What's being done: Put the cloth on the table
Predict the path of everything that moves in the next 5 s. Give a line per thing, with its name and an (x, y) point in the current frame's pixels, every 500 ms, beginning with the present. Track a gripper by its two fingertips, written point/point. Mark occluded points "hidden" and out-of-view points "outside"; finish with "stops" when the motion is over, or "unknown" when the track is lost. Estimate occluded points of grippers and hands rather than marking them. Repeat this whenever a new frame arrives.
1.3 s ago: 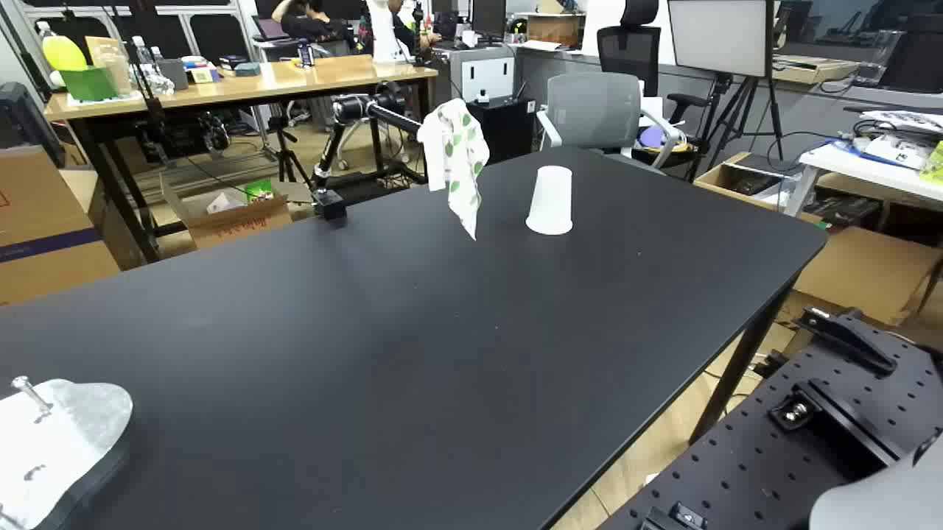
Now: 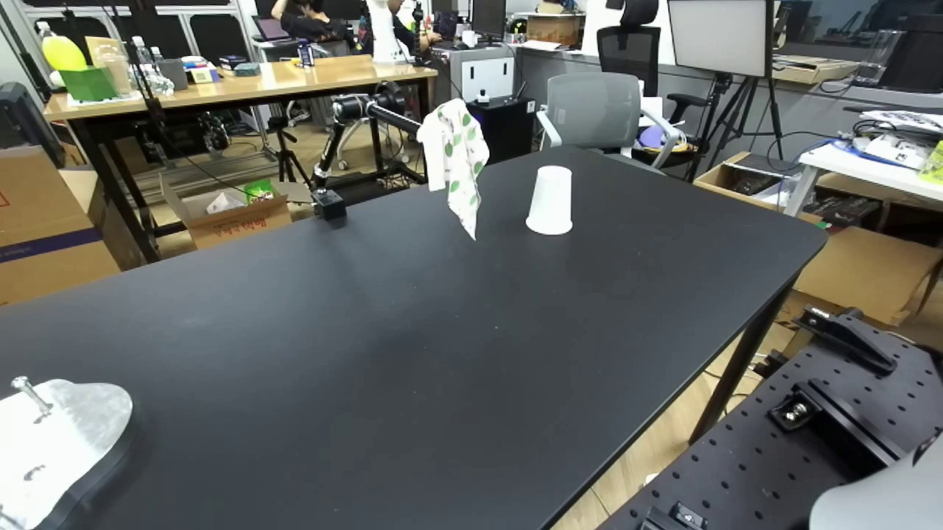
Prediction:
white cloth with green pattern: (457, 156) (457, 156) (457, 156) (458, 156) (464, 149) (500, 87) (529, 93) (553, 103) (552, 146) (537, 210) (520, 230)
black robot gripper: outside (466, 119)/(519, 109) (447, 123)/(486, 117) (458, 121)/(471, 119) (469, 115)/(474, 112) (506, 49)/(512, 48) (536, 55)/(542, 55) (560, 67)/(565, 67) (558, 94)/(566, 94) (549, 99)/(574, 99) (529, 88)/(577, 89)

